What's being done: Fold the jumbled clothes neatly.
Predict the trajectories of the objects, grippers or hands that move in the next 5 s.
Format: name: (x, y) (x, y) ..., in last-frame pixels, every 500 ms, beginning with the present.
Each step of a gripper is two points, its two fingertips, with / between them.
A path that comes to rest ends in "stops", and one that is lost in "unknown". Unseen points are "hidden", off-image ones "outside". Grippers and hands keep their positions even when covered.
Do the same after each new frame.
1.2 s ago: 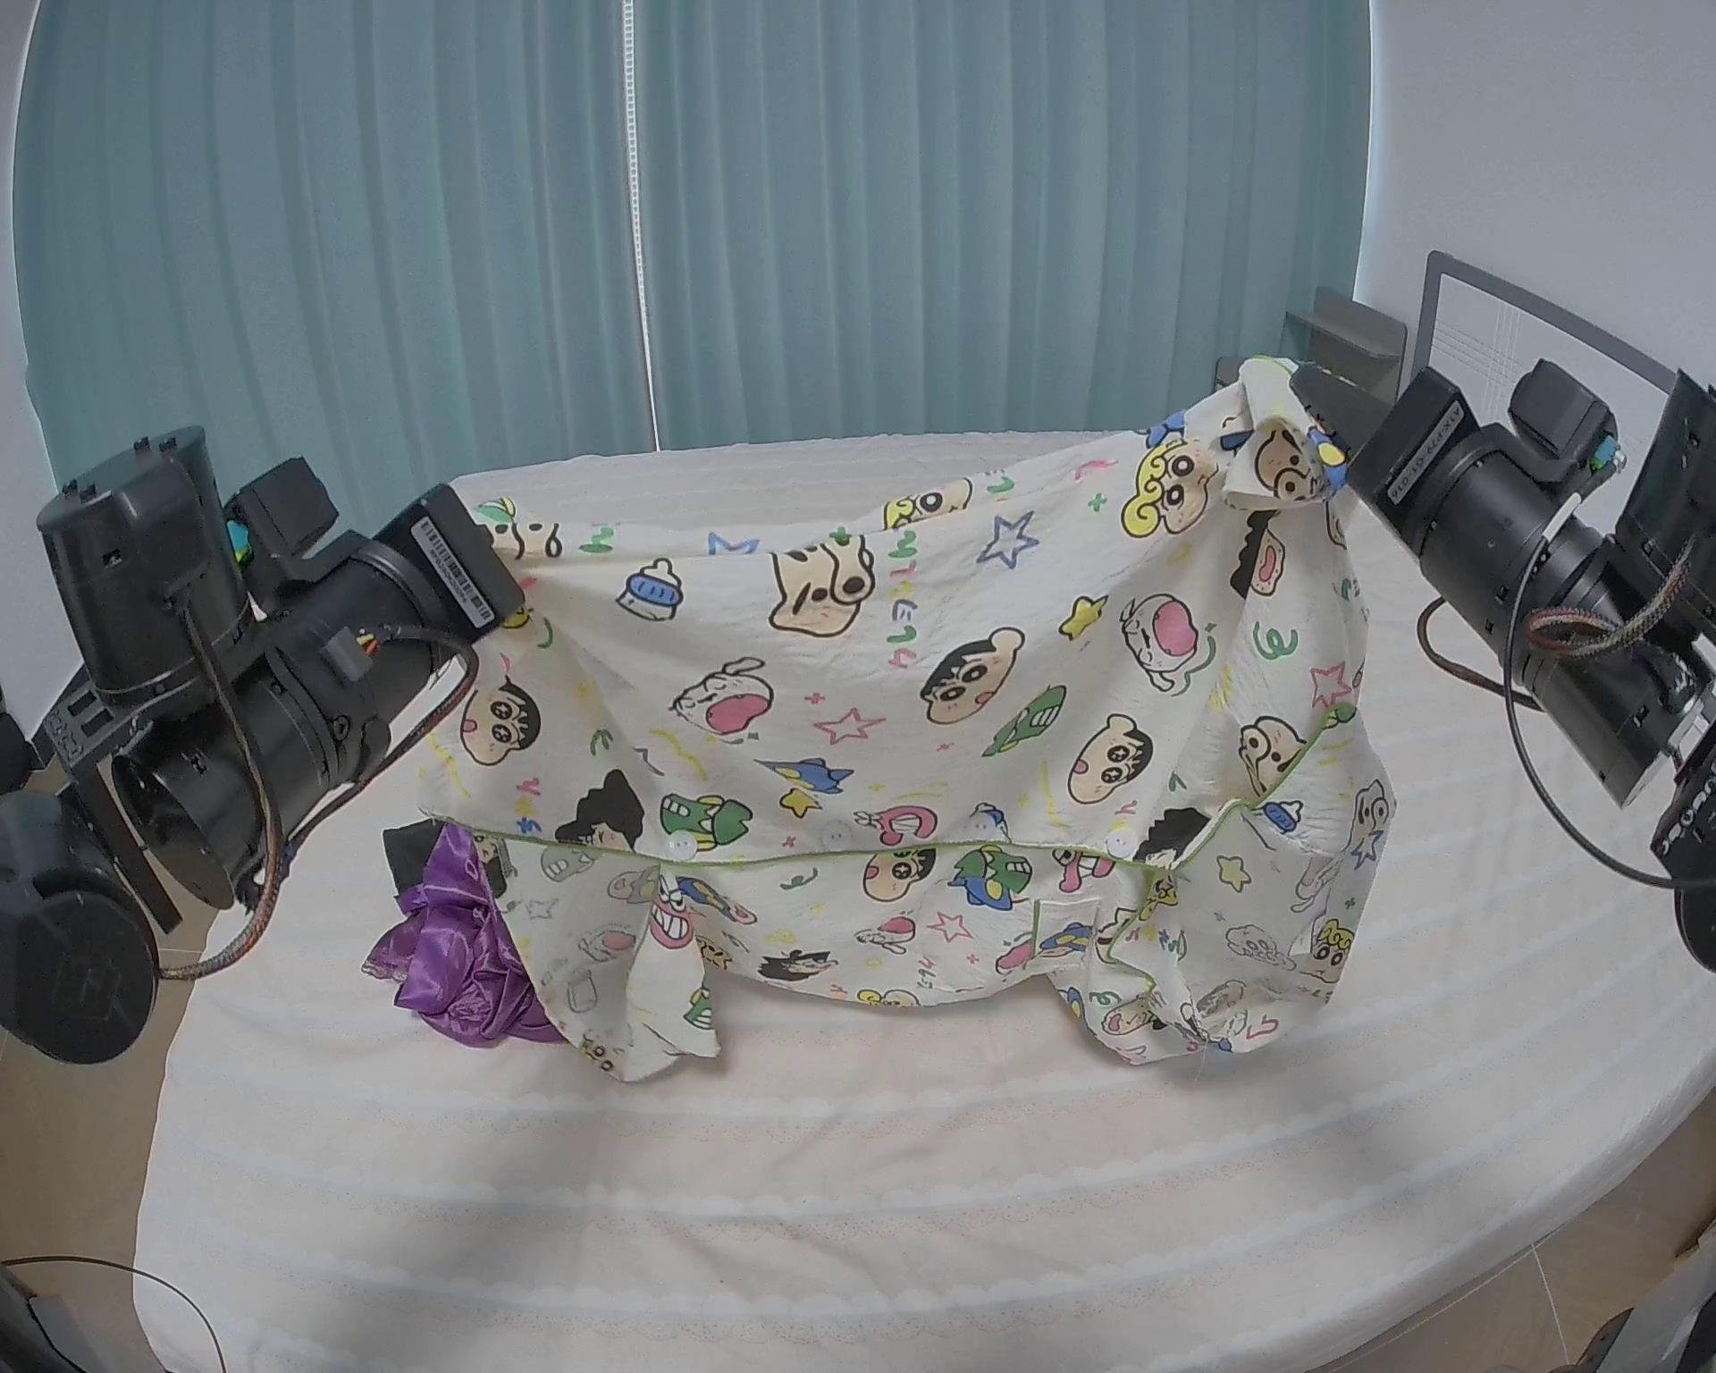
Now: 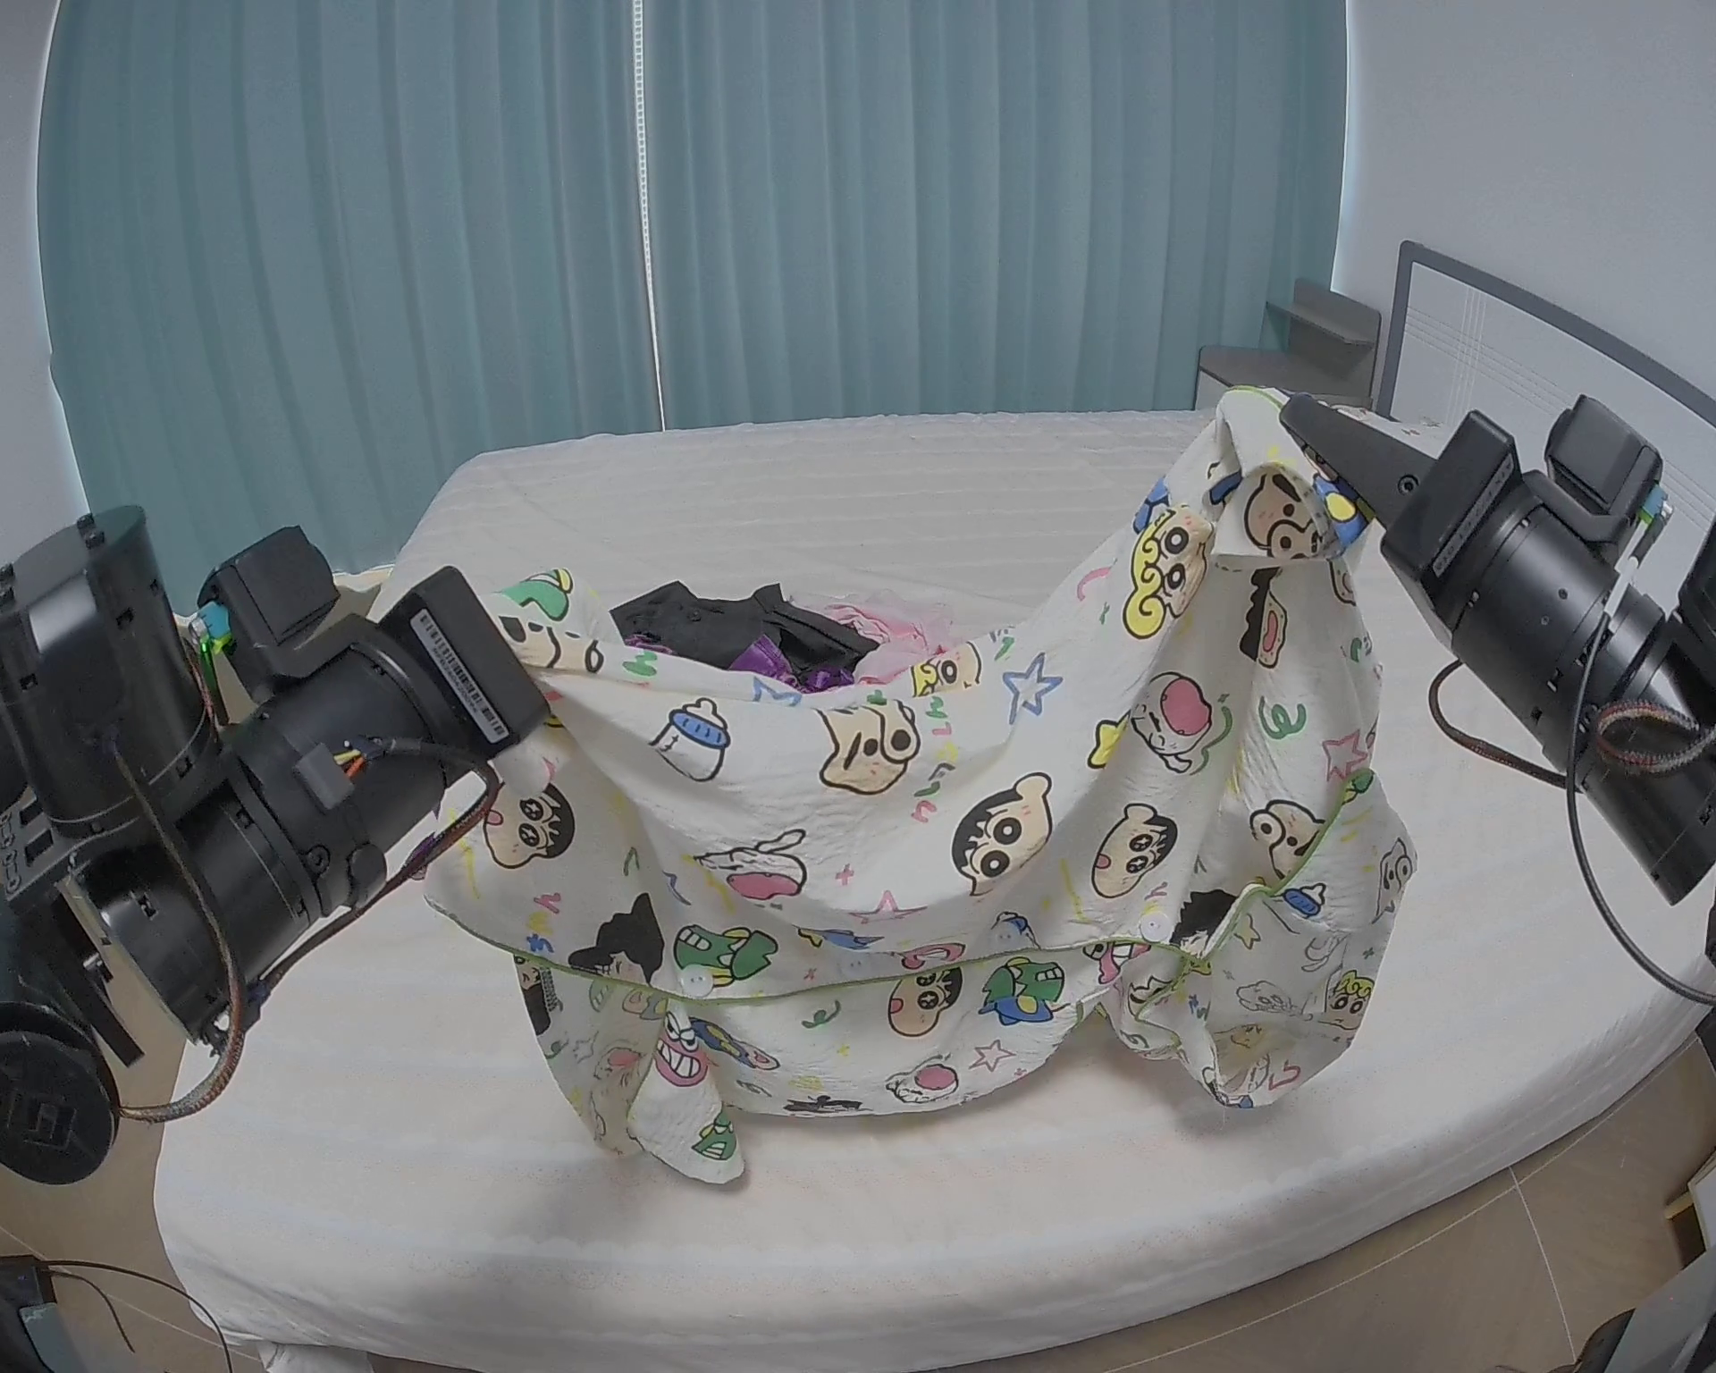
white cartoon-print pajama top: (960, 834) (967, 839) (1014, 827) (1071, 815) (1124, 810) (1136, 797) (1119, 789) (1105, 824) (1093, 887) (1077, 890) (1059, 854)
robot's left gripper: (568, 598)/(574, 594) (637, 606)/(644, 602) (719, 618)/(726, 614) (813, 622)/(821, 619) (844, 596)/(852, 592) (844, 601)/(852, 597) (773, 607)/(781, 604) (627, 526)/(634, 521) (612, 656)/(619, 653) (666, 694)/(674, 691) (691, 616)/(698, 613)
robot's right gripper: (1289, 412)/(1294, 419) (1257, 430)/(1263, 436) (1327, 394)/(1332, 401) (1401, 355)/(1405, 362) (1431, 324)/(1435, 332) (1440, 331)/(1444, 339) (1474, 353)/(1476, 360) (1606, 284)/(1605, 292) (1572, 399)/(1572, 406) (1468, 456)/(1471, 461) (1411, 439)/(1415, 444)

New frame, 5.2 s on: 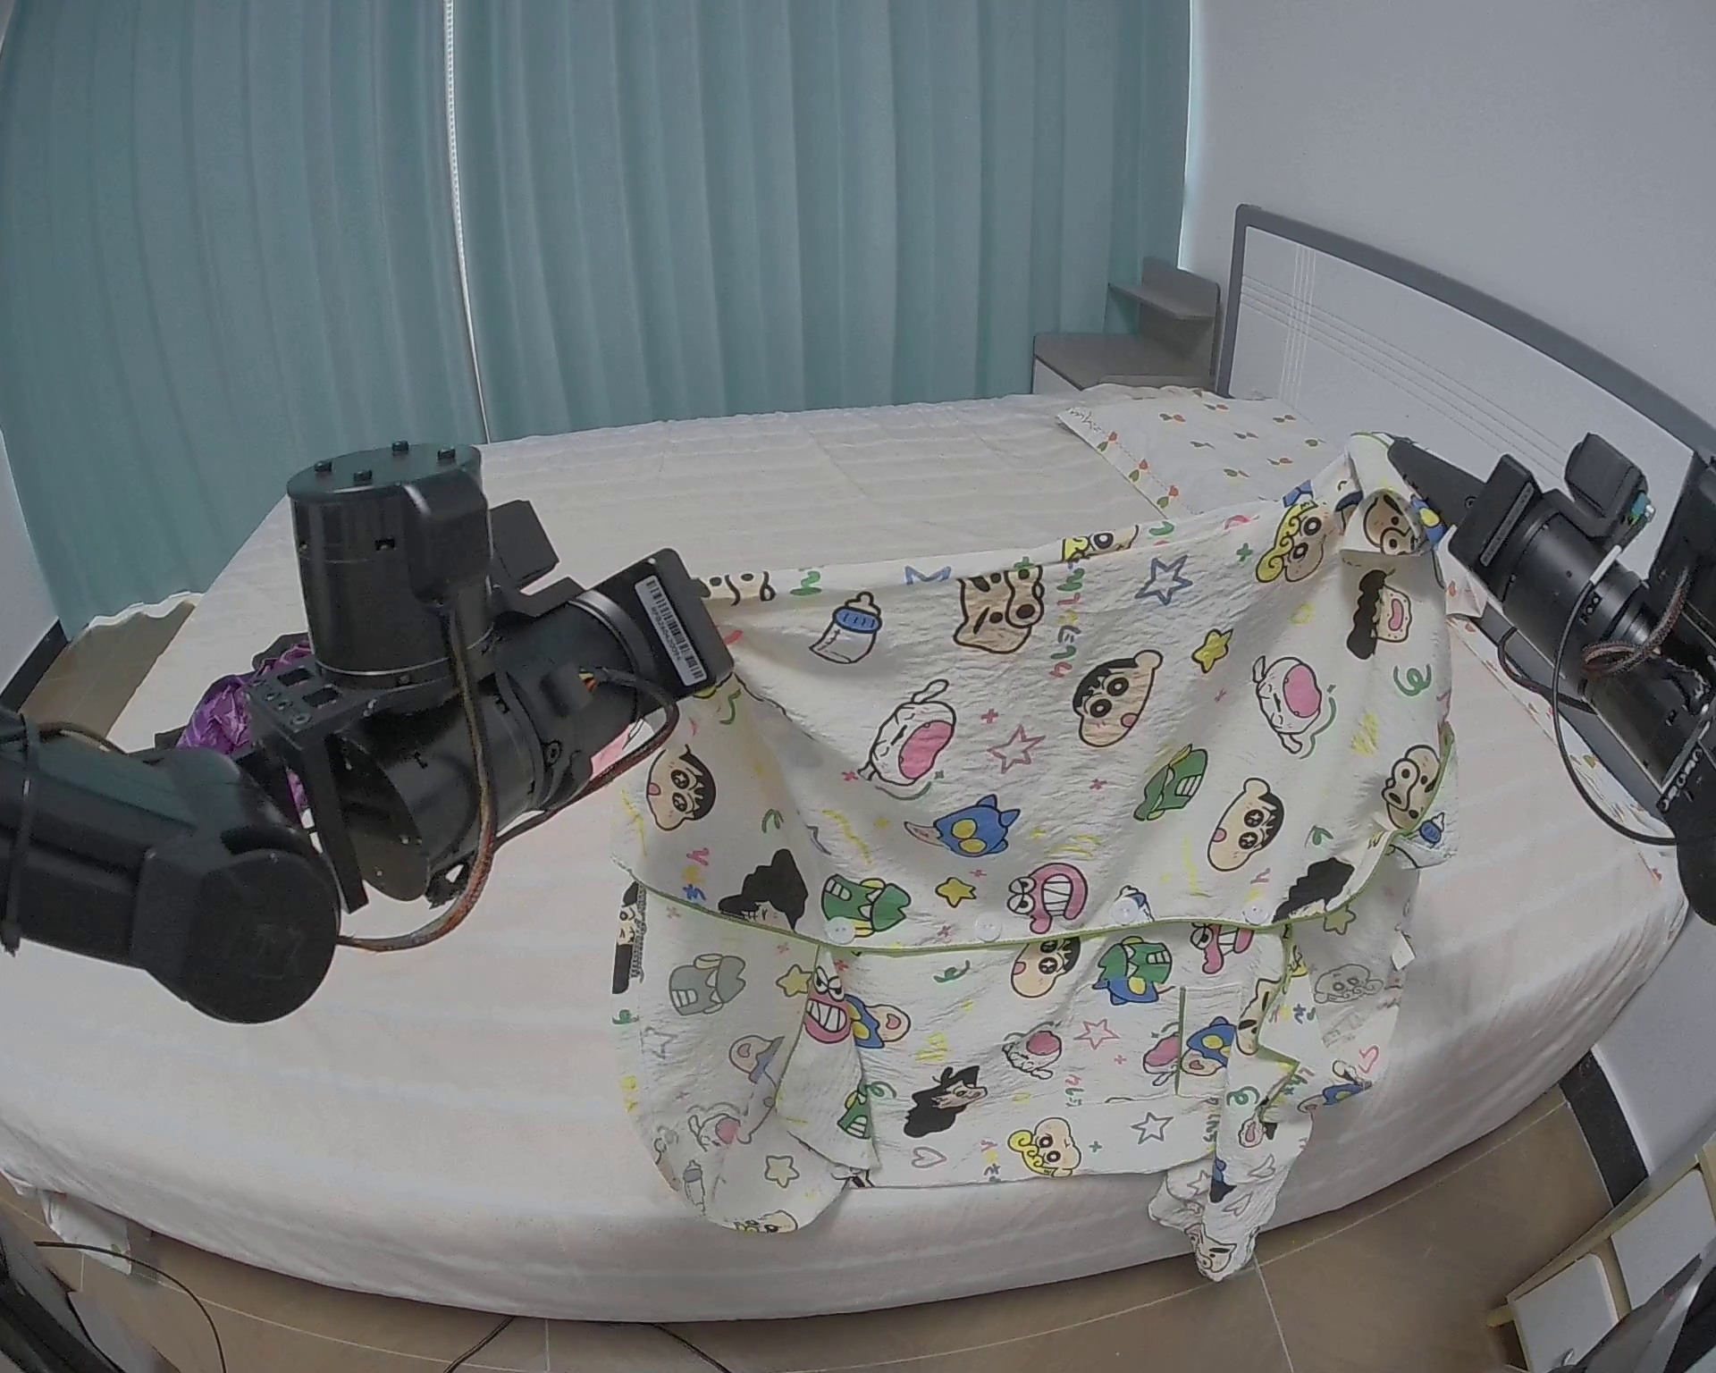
white cartoon-print pajama top: (1051, 839) (1047, 896) (1039, 953) (1031, 989) (1030, 1014) (1030, 1019) stops
robot's left gripper: (696, 600)/(703, 597) (752, 652)/(759, 649) (764, 733)/(769, 731) (706, 755)/(801, 717) (611, 776)/(707, 730) (602, 797)/(701, 751) (661, 846)/(768, 792) (704, 927)/(814, 861) (752, 1004)/(869, 938) (787, 1133)/(915, 1075) (818, 1187)/(949, 1142)
robot's right gripper: (1392, 459)/(1395, 464) (1336, 501)/(1341, 505) (1275, 574)/(1280, 577) (1209, 608)/(1267, 642) (1217, 623)/(1279, 689) (1272, 618)/(1310, 704) (1297, 660)/(1346, 743) (1289, 689)/(1340, 774) (1324, 752)/(1376, 842) (1400, 768)/(1436, 861) (1389, 822)/(1426, 912)

